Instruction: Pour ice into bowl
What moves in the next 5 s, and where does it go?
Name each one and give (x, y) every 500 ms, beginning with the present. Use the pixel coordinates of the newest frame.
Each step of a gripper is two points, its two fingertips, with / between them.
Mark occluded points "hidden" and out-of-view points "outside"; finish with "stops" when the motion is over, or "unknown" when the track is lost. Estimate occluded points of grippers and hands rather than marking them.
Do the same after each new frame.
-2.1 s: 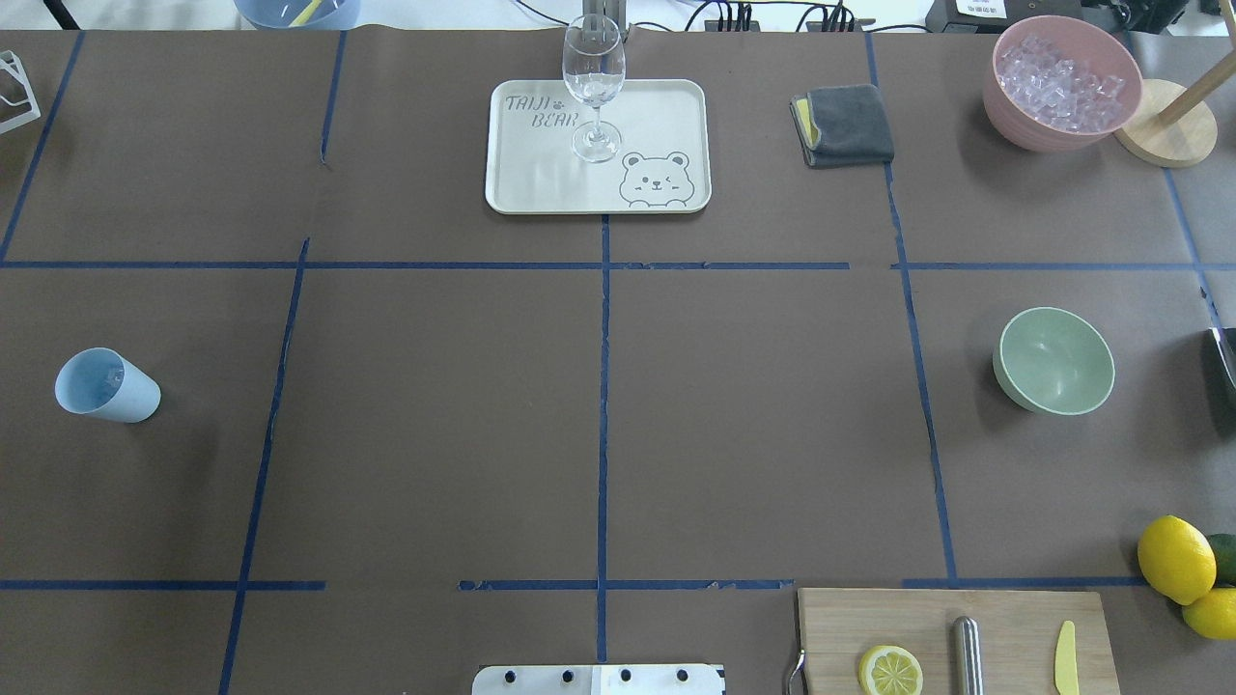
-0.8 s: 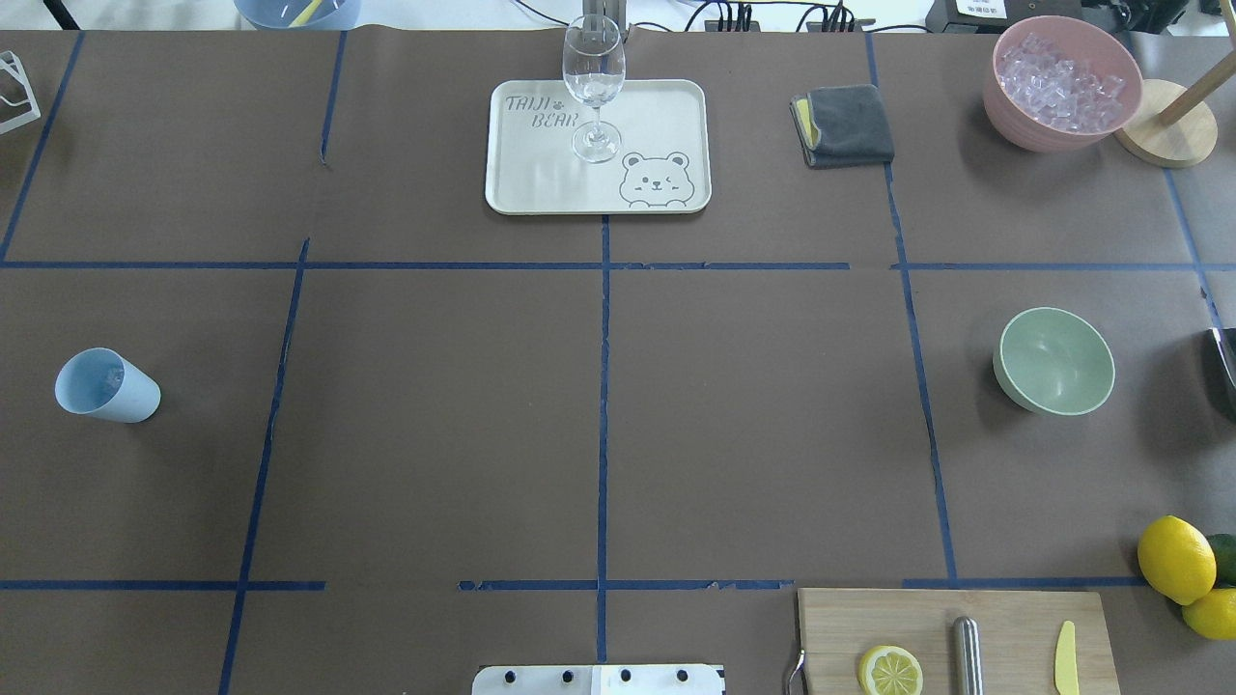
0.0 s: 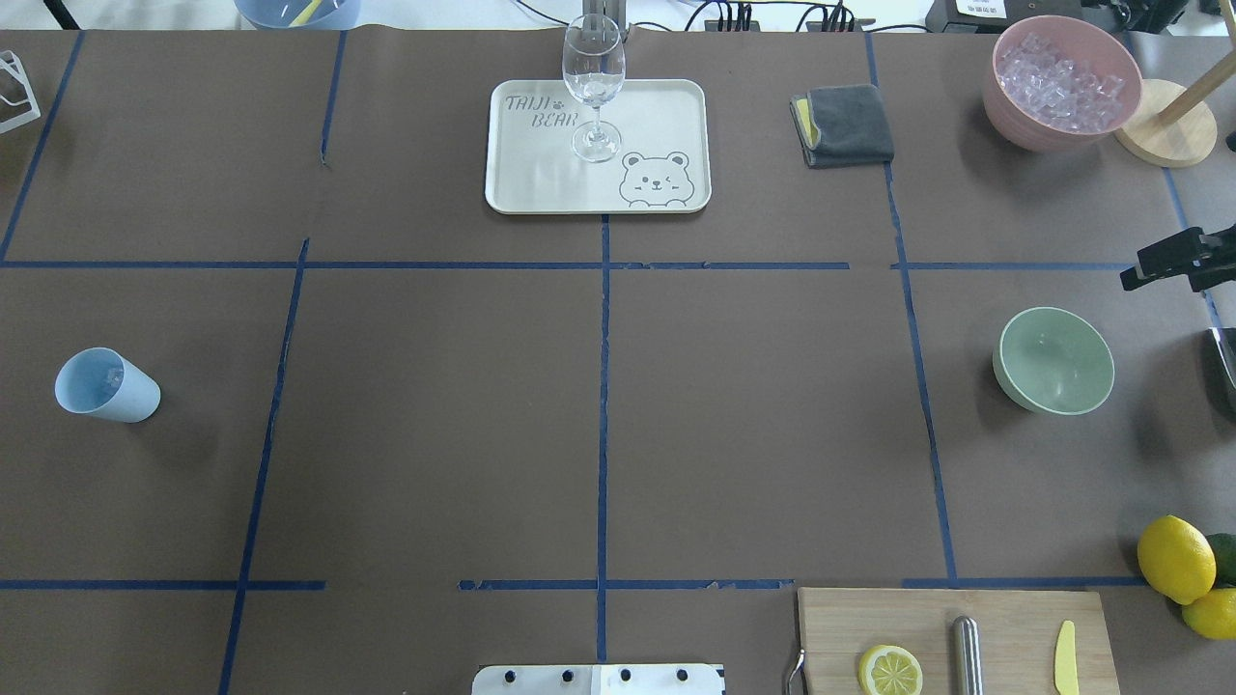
green bowl: (1054, 361) (1054, 361) (1054, 361) (1049, 366) (1035, 361) (961, 334) (826, 299) (639, 339) (516, 362) (480, 366) (459, 370)
robot's left gripper: outside outside outside outside outside outside/(0, 381) outside/(71, 426) (18, 458)/(92, 448) (49, 435)/(123, 426) (46, 412)/(122, 405) (41, 404)/(118, 397)
robot's right gripper: (1126, 284)/(1190, 285) (1062, 317)/(1124, 320) (1064, 350)/(1116, 352) (1072, 373)/(1086, 373) (1074, 376)/(1077, 376) (1015, 348)/(1019, 349) (855, 323)/(858, 325) (684, 364)/(688, 366) (571, 388)/(575, 389) (507, 387)/(511, 388) (490, 386)/(494, 388)

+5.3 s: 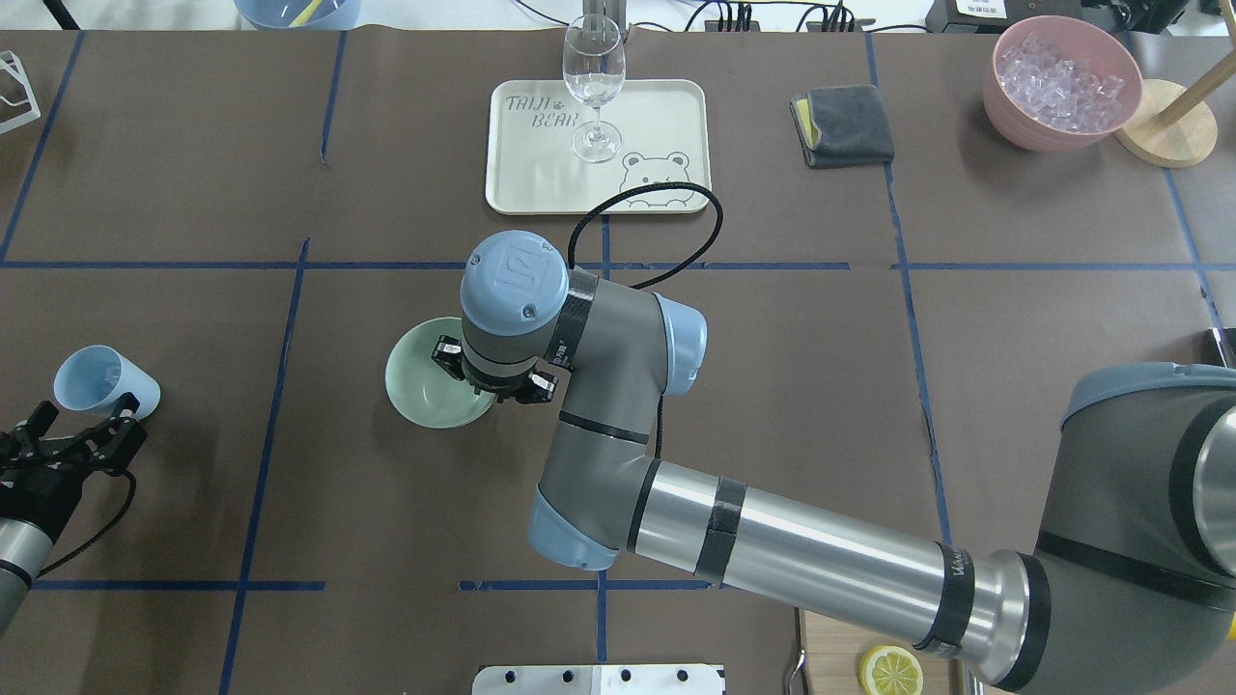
light blue cup: (106, 384) (107, 384) (108, 384) (106, 384) (105, 384) (111, 365) (121, 341) (145, 321) (218, 315) (278, 315) (316, 323)
small pile of ice cubes: (120, 388) (120, 388) (119, 388) (118, 388) (116, 388) (122, 370) (131, 346) (154, 327) (221, 322) (278, 322) (314, 327)
robot's left gripper: (54, 403)/(131, 397) (74, 404)/(149, 398) (90, 402)/(163, 396) (71, 383)/(147, 377) (73, 382)/(148, 375) (89, 373)/(146, 368) (99, 336)/(159, 336) (120, 316)/(184, 323) (200, 305)/(264, 321) (251, 299)/(311, 323) (294, 302)/(341, 332)
robot's right gripper: (485, 390)/(497, 394) (457, 378)/(521, 401) (447, 373)/(517, 399) (442, 367)/(512, 394) (439, 361)/(510, 388) (501, 313)/(573, 344) (616, 283)/(688, 309) (695, 293)/(767, 314) (756, 319)/(829, 339) (783, 333)/(853, 352) (780, 333)/(850, 352)

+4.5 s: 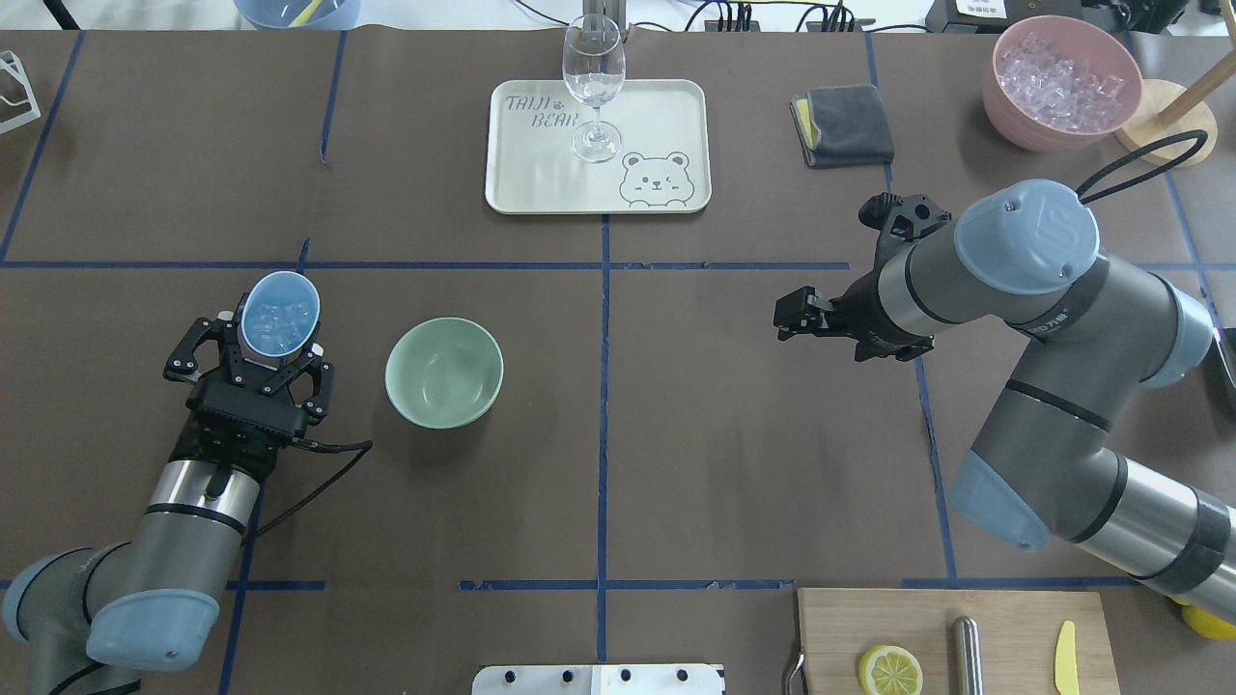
light blue cup: (278, 315) (316, 323) (323, 326) (330, 332) (338, 328) (340, 325) (338, 324) (334, 323) (318, 332) (326, 352) (346, 373)
small pile of ice cubes: (278, 322) (314, 327) (324, 332) hidden (421, 363) (437, 372) (451, 381) stops
single clear ice cube: hidden hidden hidden hidden (539, 353) (559, 361) (574, 367) stops
robot's left gripper: (251, 299)/(311, 323) (294, 302)/(341, 332) (308, 297)/(337, 330) (327, 301)/(337, 332) (347, 302)/(346, 330) (348, 297)/(338, 324) (347, 296)/(337, 323) (341, 293)/(338, 321) (310, 303)/(329, 329) (300, 323)/(340, 350) (309, 344)/(365, 369)
robot's right gripper: (783, 333)/(853, 352) (780, 333)/(850, 352) (775, 331)/(845, 351) (774, 331)/(844, 351) (770, 330)/(840, 350) (768, 328)/(838, 349) (764, 328)/(834, 349) (749, 324)/(819, 347) stops

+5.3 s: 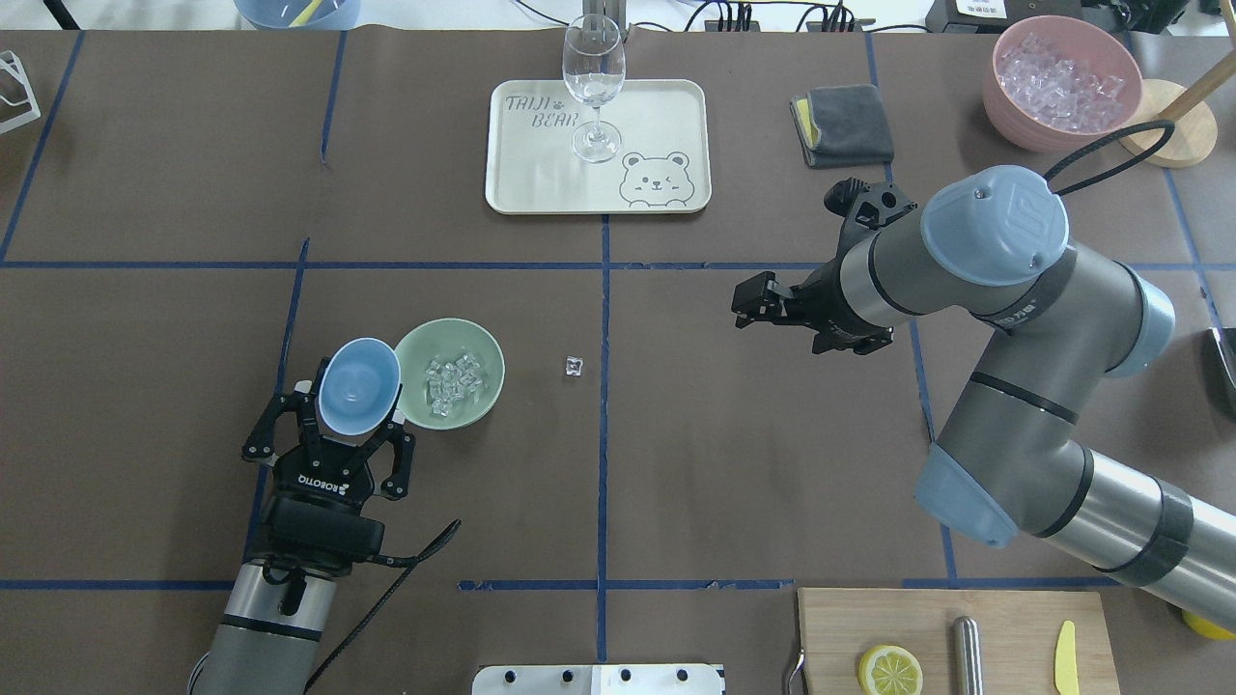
light blue cup: (359, 388) (344, 393) (329, 398) (314, 403) (183, 399) (68, 389) (19, 384) (27, 397) (55, 415) (73, 413) (69, 409)
robot's left gripper: (330, 363)/(393, 385) (353, 387)/(416, 401) (358, 388)/(418, 399) (306, 389)/(366, 400) (172, 382)/(233, 395) (30, 369)/(95, 383) outside/(57, 375) (3, 376)/(73, 393) (35, 386)/(103, 408) (59, 394)/(120, 411) (65, 398)/(119, 408)

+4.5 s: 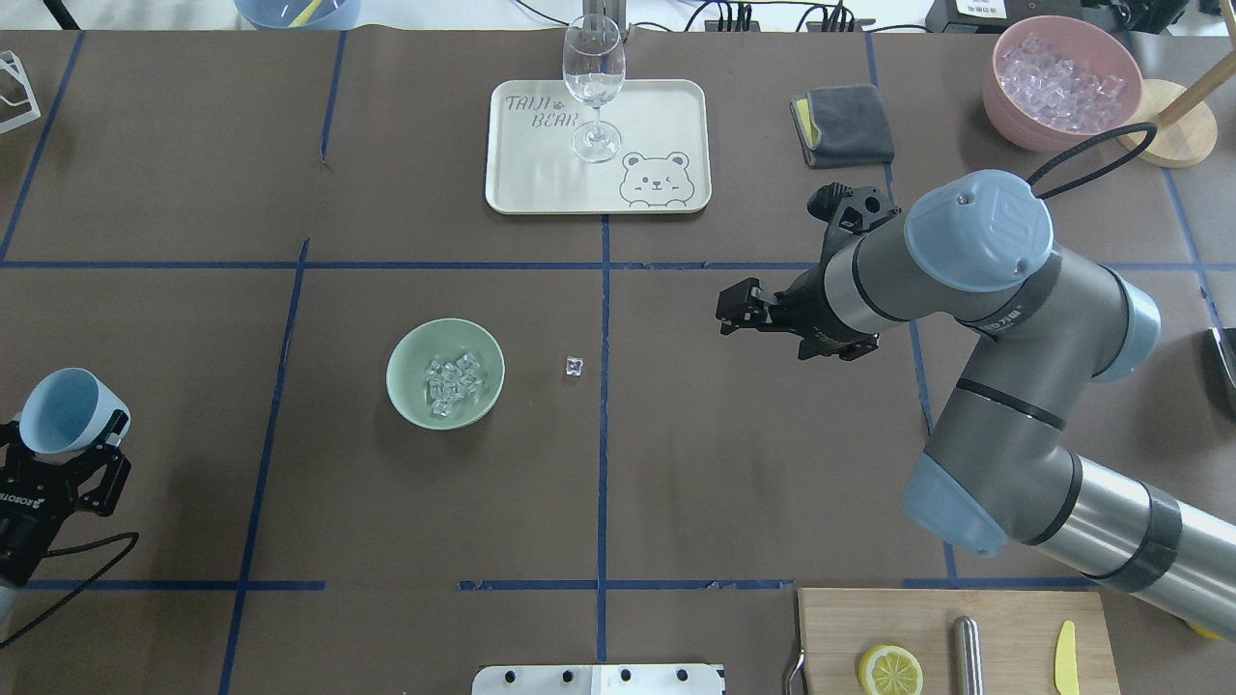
light blue cup: (73, 413) (69, 409) (62, 394) (79, 369) (109, 350) stops
robot's left gripper: (59, 394)/(120, 411) (65, 398)/(119, 408) (47, 381)/(102, 389) (68, 355)/(125, 363) (95, 341)/(151, 348) (98, 345)/(151, 350) (94, 335)/(149, 341) (82, 329)/(158, 339) (76, 319)/(152, 330) (45, 314)/(125, 327) (42, 285)/(123, 299)
robot's right gripper: (726, 328)/(797, 350) (726, 328)/(796, 350) (723, 327)/(794, 350) (722, 326)/(793, 349) (718, 324)/(789, 347) (717, 324)/(789, 347) (717, 324)/(789, 347) (718, 324)/(789, 347) (718, 324)/(789, 347) (718, 325)/(789, 347) (697, 334)/(769, 355)

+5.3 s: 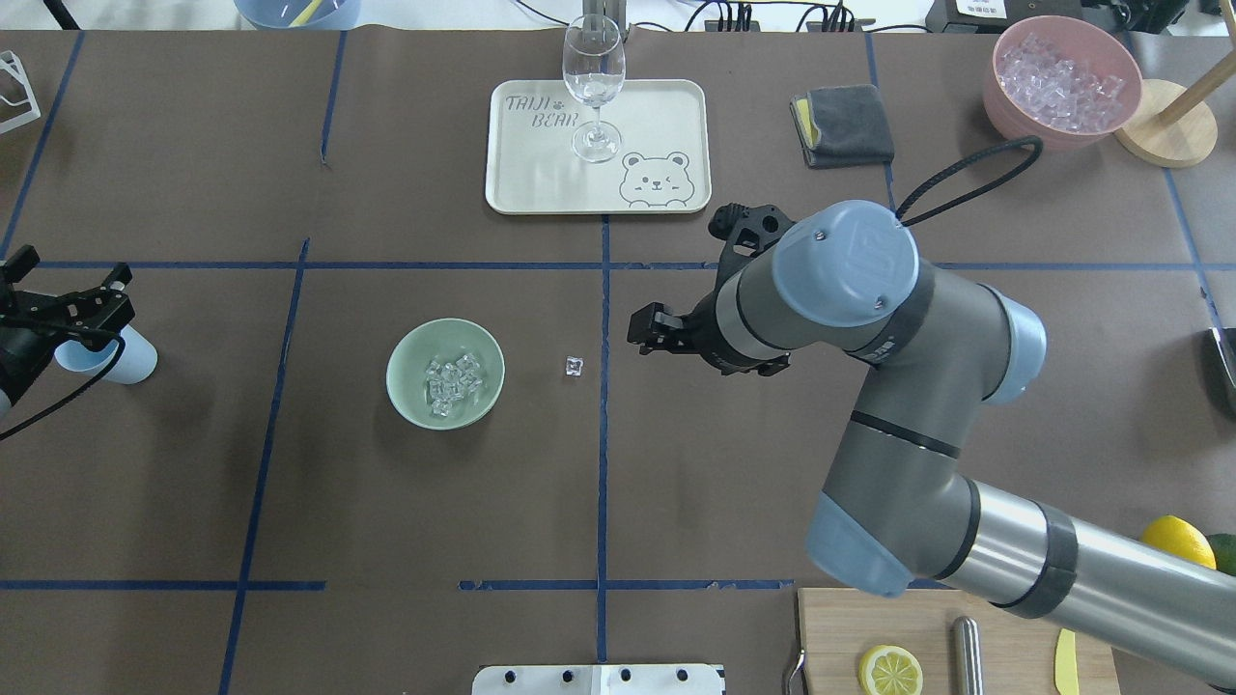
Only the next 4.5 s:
green bowl: (444, 373) (444, 373) (444, 373) (444, 373) (444, 373) (437, 374) (442, 349) (585, 303) (779, 261) (934, 281)
small pile of ice cubes: (452, 382) (452, 382) (452, 382) (452, 382) (451, 382) (443, 386) (449, 366) (581, 320) (763, 282) (912, 301)
robot's left gripper: (39, 251)/(126, 269) (38, 224)/(133, 245) (32, 224)/(125, 249) outside/(84, 235) outside/(44, 203) outside/(17, 187) outside outside outside outside
robot's right gripper: (646, 348)/(721, 366) (546, 359)/(621, 375) (485, 345)/(558, 361) (461, 358)/(533, 371) (470, 378)/(523, 387) (491, 382)/(495, 382) (498, 359)/(502, 360) (645, 314)/(649, 315) (828, 264)/(832, 264) (985, 271)/(989, 271)

